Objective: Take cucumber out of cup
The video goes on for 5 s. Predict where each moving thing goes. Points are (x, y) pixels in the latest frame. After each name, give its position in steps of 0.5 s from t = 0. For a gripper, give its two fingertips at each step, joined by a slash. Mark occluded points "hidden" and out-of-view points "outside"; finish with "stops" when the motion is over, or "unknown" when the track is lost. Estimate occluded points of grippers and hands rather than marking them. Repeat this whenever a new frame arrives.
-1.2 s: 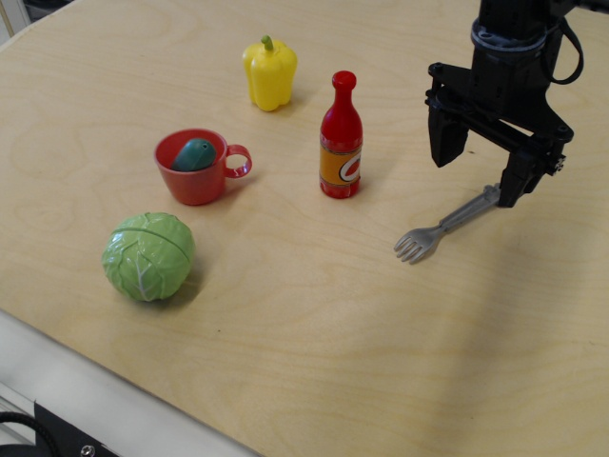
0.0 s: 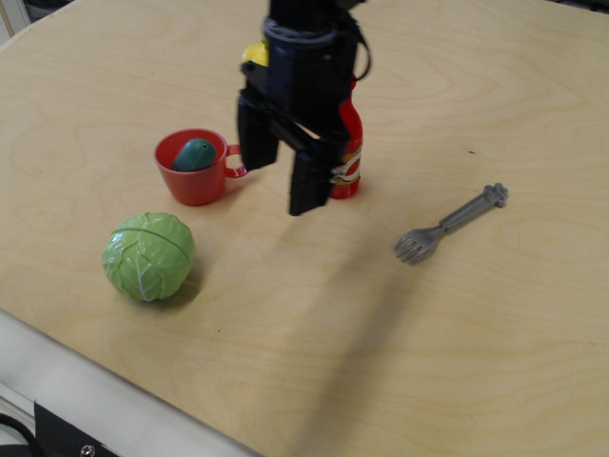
green toy cucumber: (191, 161) (191, 161) (191, 161) (191, 161) (191, 161) (191, 161) (192, 162) (186, 147) (187, 128) (238, 97) (276, 88)
black robot gripper: (256, 167)/(304, 210) (231, 148)/(261, 189) (206, 129)/(218, 168) (197, 126)/(202, 160) (198, 133)/(205, 161) (200, 141)/(207, 162) (201, 147)/(208, 163) (191, 126)/(202, 143) (188, 102)/(202, 119) (240, 70)/(255, 86) (277, 61)/(295, 76)

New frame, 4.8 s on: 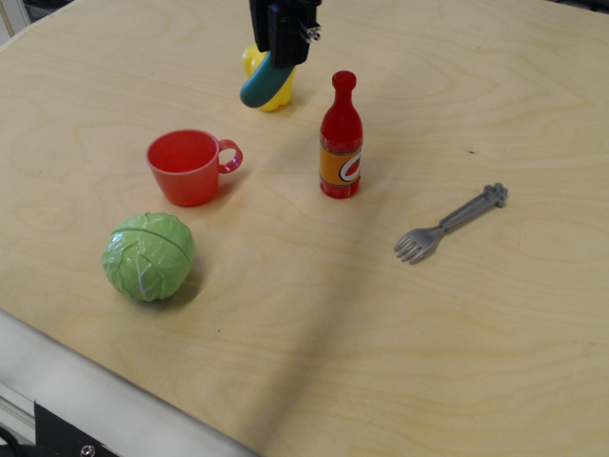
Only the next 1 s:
green toy cucumber: (268, 78) (287, 102) (293, 120)
black robot gripper: (270, 50)/(287, 66) (288, 77)/(306, 90) (298, 97)/(316, 110)

